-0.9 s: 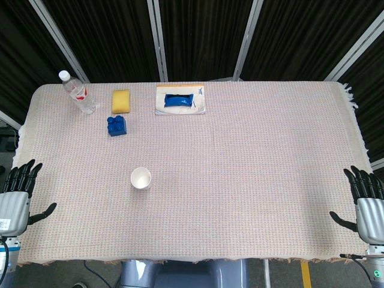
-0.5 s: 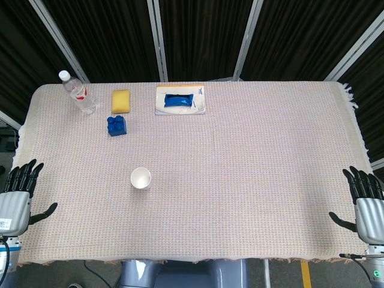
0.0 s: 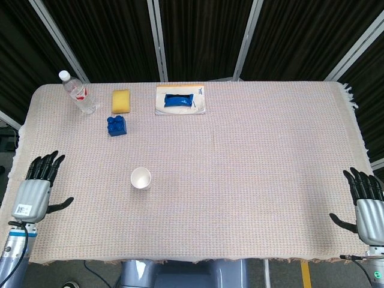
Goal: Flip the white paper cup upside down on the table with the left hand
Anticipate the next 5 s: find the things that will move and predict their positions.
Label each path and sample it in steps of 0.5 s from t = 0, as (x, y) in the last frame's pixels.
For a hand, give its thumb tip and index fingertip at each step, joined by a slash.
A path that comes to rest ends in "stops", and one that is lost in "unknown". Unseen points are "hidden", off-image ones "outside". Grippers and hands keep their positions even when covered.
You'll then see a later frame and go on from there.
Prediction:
white paper cup: (141, 179) (141, 179) (141, 179) (141, 180) (143, 179) (138, 179) (130, 179) (129, 179) (131, 179) (146, 176) (146, 180)
left robot hand: (73, 199)/(64, 156) (105, 192)/(106, 156) (129, 190)/(135, 158) (140, 191)/(144, 164) (144, 188)/(146, 168) (137, 187)/(138, 168) (127, 189)/(130, 166) (130, 189)/(134, 163) (134, 188)/(137, 167) (151, 184)/(150, 167) (151, 189)/(148, 170)

